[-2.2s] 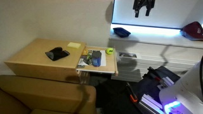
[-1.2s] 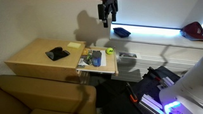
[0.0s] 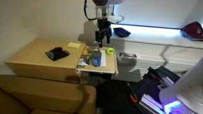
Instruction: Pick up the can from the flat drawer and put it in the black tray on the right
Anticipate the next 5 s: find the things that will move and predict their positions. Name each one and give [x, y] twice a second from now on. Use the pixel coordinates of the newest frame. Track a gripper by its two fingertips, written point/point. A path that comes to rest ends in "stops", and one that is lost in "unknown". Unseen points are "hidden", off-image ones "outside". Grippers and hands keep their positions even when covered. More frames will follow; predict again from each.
blue can with dark lid: [96, 59] [96, 59] [96, 59] [96, 59] [96, 59] [96, 59] [96, 59] [96, 59] [96, 59] [96, 57] [96, 52]
gripper: [108, 43]/[101, 47] [104, 44]/[97, 48] [100, 49]/[92, 54] [100, 48]/[92, 53] [99, 48]/[90, 52] [100, 49]/[91, 53] [100, 50]/[91, 54] [101, 52]/[92, 56] [101, 57]/[92, 61] [100, 56]/[93, 60] [100, 55]/[93, 59]

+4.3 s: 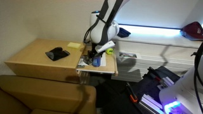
blue can with dark lid: [96, 59] [96, 54] [96, 48] [104, 36] [109, 39] [121, 26] [123, 20] [125, 19] [127, 18] [129, 22] [129, 23]
gripper: [100, 57]/[92, 60] [100, 56]/[93, 60] [99, 45]/[92, 48] [108, 32]/[100, 34] [112, 37]/[104, 40] [126, 20]/[118, 21] [127, 19]/[119, 19] [131, 14]/[123, 13] [131, 17]/[124, 15] [133, 22]/[127, 20] [132, 23]/[126, 21]

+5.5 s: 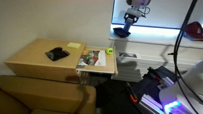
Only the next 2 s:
blue can with dark lid: [128, 25] [127, 28] [126, 30] stops
gripper: [132, 25]/[126, 23] [127, 28]/[121, 27] [130, 30]/[123, 29] [129, 26]/[122, 24] unknown

